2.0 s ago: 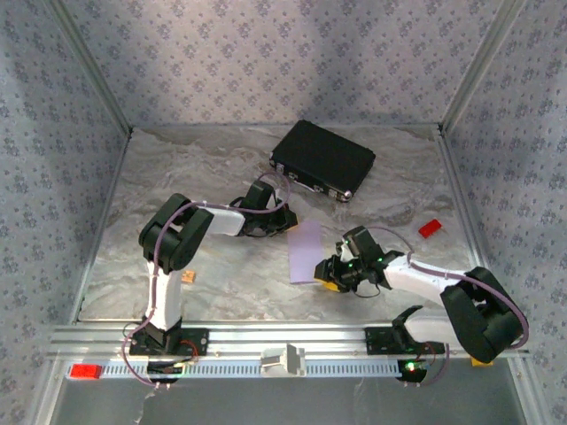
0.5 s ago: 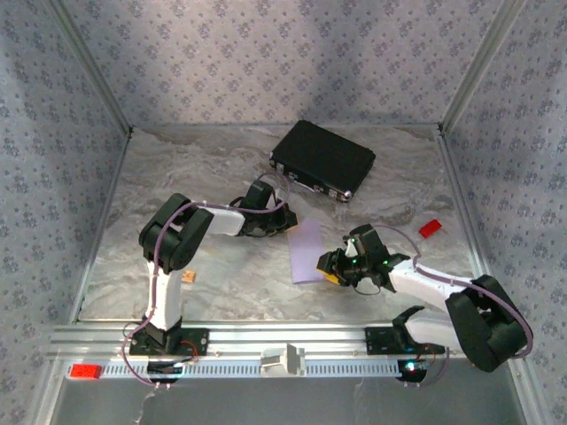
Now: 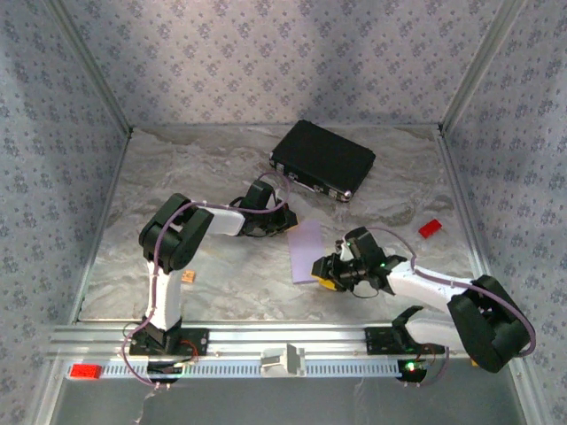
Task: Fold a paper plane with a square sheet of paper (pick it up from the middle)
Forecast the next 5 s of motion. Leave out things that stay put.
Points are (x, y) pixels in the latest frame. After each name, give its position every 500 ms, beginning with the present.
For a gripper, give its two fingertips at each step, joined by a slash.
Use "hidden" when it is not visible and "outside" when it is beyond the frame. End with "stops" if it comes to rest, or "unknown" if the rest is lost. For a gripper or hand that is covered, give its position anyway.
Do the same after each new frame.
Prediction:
robot's right gripper: (311, 274)/(320, 281) (307, 276)/(316, 283) (310, 264)/(319, 272) (309, 251)/(320, 259) (312, 246)/(322, 254) (309, 274)/(321, 282) (310, 273)/(321, 281) (315, 265)/(325, 273) (319, 266)/(329, 274) (316, 268)/(326, 276) (312, 261)/(322, 268)

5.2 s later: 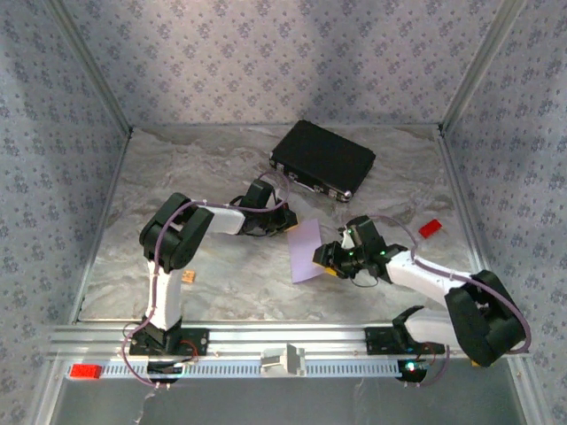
robot's left gripper: (298, 224)/(298, 224) (298, 224)/(298, 224) (298, 224)/(298, 224) (298, 224)/(298, 224) (298, 225)/(298, 225) (298, 226)/(300, 224) (286, 211)/(299, 207) (291, 241)/(304, 245) (311, 267)/(326, 280) (310, 263)/(324, 277) (311, 266)/(319, 274)
robot's right gripper: (313, 260)/(322, 267) (311, 263)/(321, 269) (310, 264)/(321, 271) (310, 250)/(319, 257) (311, 248)/(318, 255) (314, 252)/(315, 254) (314, 251)/(315, 252) (311, 243)/(314, 247) stops

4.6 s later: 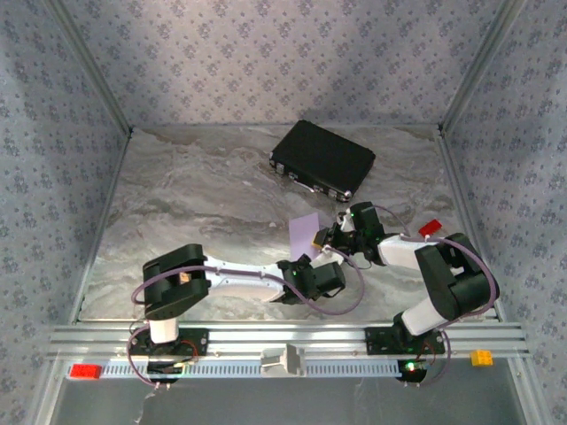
robot's left gripper: (308, 263)/(322, 276) (312, 268)/(317, 273) (316, 268)/(316, 268) (311, 266)/(311, 266) (309, 262)/(310, 262) (307, 258)/(309, 259) (307, 256)/(309, 257) (307, 257)/(307, 257) (305, 255)/(305, 255) stops
robot's right gripper: (312, 242)/(314, 245) (313, 241)/(315, 244) (317, 240)/(322, 245) (328, 243)/(332, 247) (314, 263)/(315, 264) (313, 262)/(314, 263) (312, 261)/(313, 262) (312, 261)/(314, 262) (319, 266)/(320, 267) (323, 266)/(325, 266) (323, 265)/(325, 266)

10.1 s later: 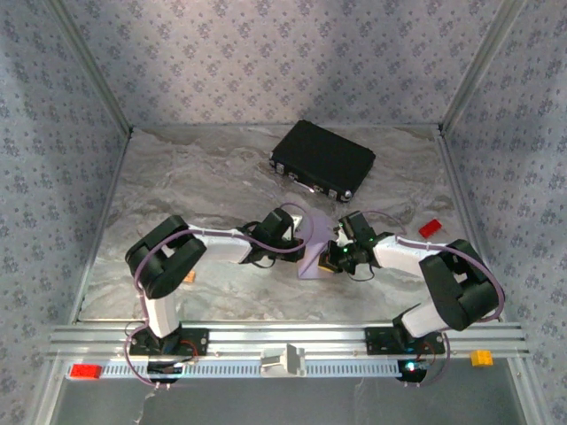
robot's left gripper: (303, 252)/(303, 252) (303, 252)/(303, 252) (303, 252)/(303, 252) (304, 252)/(304, 252) (304, 252)/(304, 252) (304, 252)/(304, 252) (304, 252)/(304, 252) (304, 252)/(304, 252) (304, 252)/(304, 252) (304, 251)/(304, 251) (298, 241)/(304, 241)
robot's right gripper: (320, 265)/(320, 265) (320, 264)/(320, 264) (310, 248)/(310, 248) (310, 254)/(310, 254) (314, 253)/(314, 253) (319, 249)/(319, 249) (325, 242)/(326, 242) (330, 239)/(331, 240) (315, 241)/(316, 242) (316, 252)/(316, 252) (316, 252)/(316, 252)

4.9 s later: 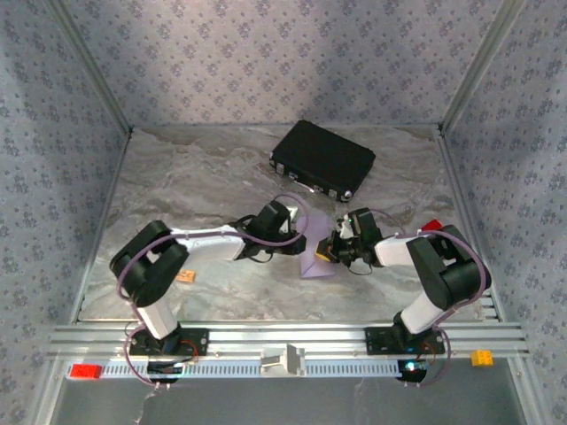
robot's left gripper: (297, 244)/(304, 245) (315, 253)/(316, 253) (317, 266)/(318, 266) (313, 271)/(313, 271) (313, 272)/(313, 272) (307, 279)/(307, 279) (313, 265)/(313, 265) stops
robot's right gripper: (316, 252)/(316, 252) (316, 252)/(316, 252) (316, 252)/(316, 252) (316, 252)/(316, 252) (316, 252)/(316, 252) (316, 252)/(316, 252) (316, 252)/(316, 252) (317, 251)/(317, 252) (317, 252)/(317, 252) (330, 244)/(330, 244) (321, 242)/(322, 243)

